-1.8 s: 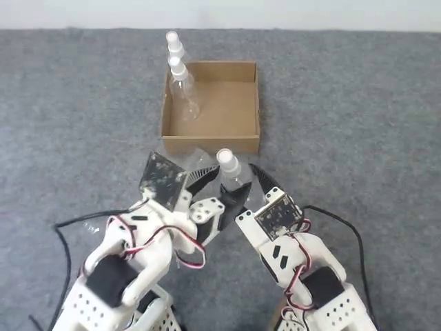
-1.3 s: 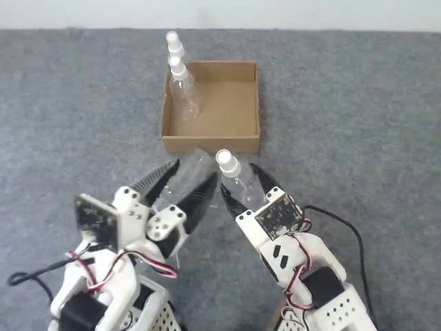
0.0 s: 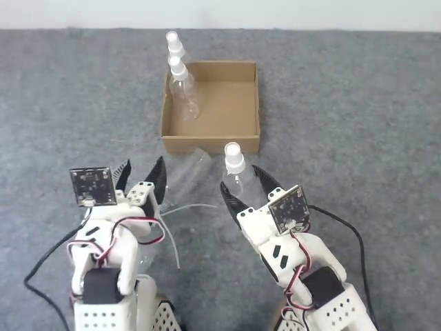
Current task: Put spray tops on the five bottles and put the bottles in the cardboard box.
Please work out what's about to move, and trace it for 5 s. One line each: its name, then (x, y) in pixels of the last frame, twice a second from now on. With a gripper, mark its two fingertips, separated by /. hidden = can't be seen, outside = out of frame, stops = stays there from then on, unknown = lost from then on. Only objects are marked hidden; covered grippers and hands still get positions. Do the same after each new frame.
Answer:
clear bottle with white spray top: (242, 177) (241, 178) (247, 165) (230, 136) (207, 106) (189, 96) (183, 102) (182, 110) (180, 114) stops
left gripper: (129, 159)/(162, 156) (124, 160)/(154, 155) (112, 162)/(135, 156) (105, 163)/(126, 157) stops
right gripper: (221, 181)/(252, 164) (222, 182)/(251, 164) (221, 163)/(256, 142) (206, 135)/(242, 114) (183, 108)/(218, 91) (168, 98)/(199, 84) (165, 104)/(193, 90) (164, 113)/(191, 100) (163, 117)/(189, 103) stops

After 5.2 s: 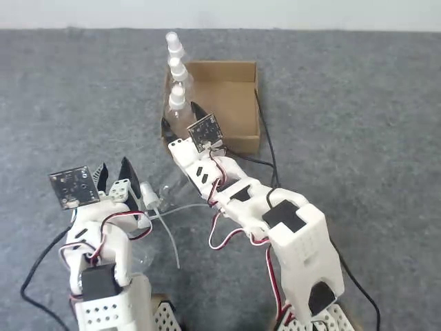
left gripper: (104, 163)/(125, 157) (104, 163)/(125, 157) (104, 163)/(125, 157) (104, 163)/(125, 157) (104, 163)/(125, 157) (102, 163)/(123, 157) (89, 167)/(109, 158) (66, 173)/(85, 162) (52, 177)/(70, 164) (52, 177)/(70, 164) (45, 181)/(62, 167)
right gripper: (163, 117)/(192, 101) (166, 124)/(195, 108) (170, 129)/(198, 113) (171, 130)/(199, 113) (175, 130)/(203, 112) (179, 130)/(208, 110) (176, 145)/(206, 122) (165, 176)/(194, 148) (166, 197)/(187, 166) (176, 208)/(184, 170) (183, 215)/(180, 172)

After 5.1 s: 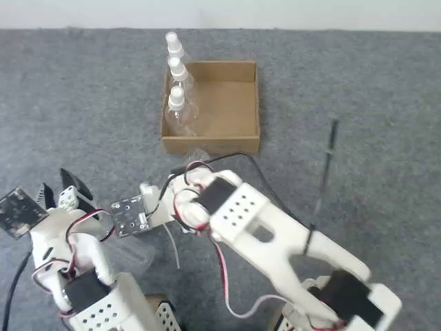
clear plastic bottle: (184, 178) (184, 178) (184, 178) hidden hidden hidden hidden (263, 209) (265, 203) hidden hidden
left gripper: (43, 182)/(60, 168) (43, 182)/(60, 168) (43, 182)/(60, 168) (43, 182)/(60, 168) (43, 182)/(60, 168) (42, 181)/(60, 167) (43, 177)/(61, 163) (46, 171)/(65, 156) (47, 170)/(67, 155) (47, 170)/(70, 153) (49, 171)/(71, 155)
right gripper: (185, 216)/(178, 172) (186, 212)/(176, 172) (186, 208)/(175, 174) (192, 209)/(183, 177) (198, 211)/(191, 180) (212, 213)/(207, 183) (233, 217)/(235, 188) (252, 221)/(263, 193) (252, 216)/(267, 190) (255, 219)/(270, 193) (260, 225)/(274, 198)

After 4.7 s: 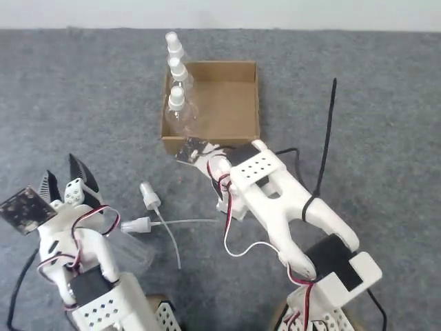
clear plastic bottle: hidden hidden hidden hidden hidden hidden (252, 189) (250, 189) (252, 185) (257, 180) (257, 180)
left gripper: (47, 170)/(70, 153) (50, 173)/(72, 157) (50, 173)/(73, 157) (50, 173)/(73, 157) (50, 173)/(73, 157) (50, 173)/(73, 157) (52, 169)/(75, 153) (54, 170)/(84, 153) (65, 179)/(99, 162) (87, 182)/(122, 169) (108, 190)/(145, 185)
right gripper: (259, 225)/(274, 198) (261, 225)/(275, 198) (262, 224)/(275, 197) (261, 222)/(275, 195) (258, 219)/(274, 193) (248, 208)/(267, 185) (238, 200)/(263, 180) (233, 196)/(261, 179) (234, 190)/(263, 175) (238, 184)/(269, 170) (238, 184)/(269, 170)

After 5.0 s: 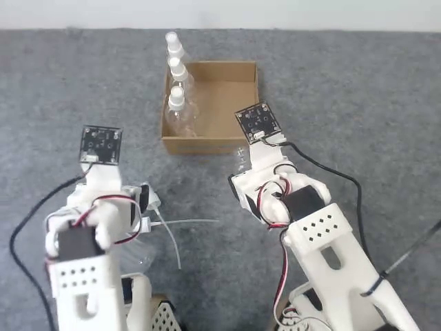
white spray top with tube: (156, 210) (156, 210) (156, 210) (156, 210) (151, 213) (147, 202) (135, 187) (123, 172) (114, 157) (100, 148) (85, 140)
left gripper: (108, 190)/(145, 185) (120, 192)/(152, 183) (129, 195)/(156, 186) (134, 197)/(156, 190) (139, 198)/(152, 194) (136, 186)/(149, 182) (121, 171)/(134, 166) (102, 155)/(118, 147) (84, 131)/(100, 121) (66, 127)/(83, 115) (48, 128)/(65, 114)
right gripper: (238, 184)/(269, 170) (243, 181)/(274, 170) (243, 181)/(274, 170) (243, 181)/(274, 170) (243, 181)/(274, 170) (243, 181)/(274, 170) (243, 181)/(274, 170) (243, 181)/(274, 170) (240, 176)/(274, 165) (236, 174)/(270, 162) (232, 172)/(265, 159)

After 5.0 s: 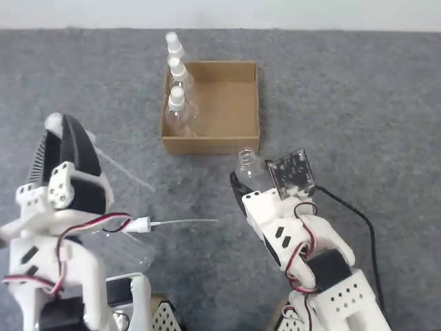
clear plastic bottle: (256, 177) (246, 183) (237, 189) (227, 195) (222, 200) (219, 203) (219, 203) (219, 203) (221, 201) (223, 201) (227, 195)
white spray top with tube: (85, 140) (96, 138) (107, 136) (118, 134) (124, 137) (135, 142) (155, 148) (174, 154) (194, 163) (200, 167) (214, 177)
left gripper: (48, 128)/(65, 114) (58, 125)/(77, 111) (68, 122)/(88, 108) (79, 119)/(100, 105) (86, 123)/(106, 109) (101, 127)/(121, 115) (126, 131)/(146, 123) (152, 135)/(172, 131) (176, 143)/(197, 141) (185, 144)/(205, 146) (202, 154)/(220, 160)
right gripper: (232, 172)/(265, 159) (221, 178)/(252, 162) (211, 185)/(238, 165) (201, 192)/(225, 168) (194, 198)/(217, 173) (191, 201)/(213, 177) (191, 201)/(213, 177) (191, 201)/(213, 177) (193, 201)/(215, 175) (195, 199)/(216, 174) (201, 192)/(224, 169)

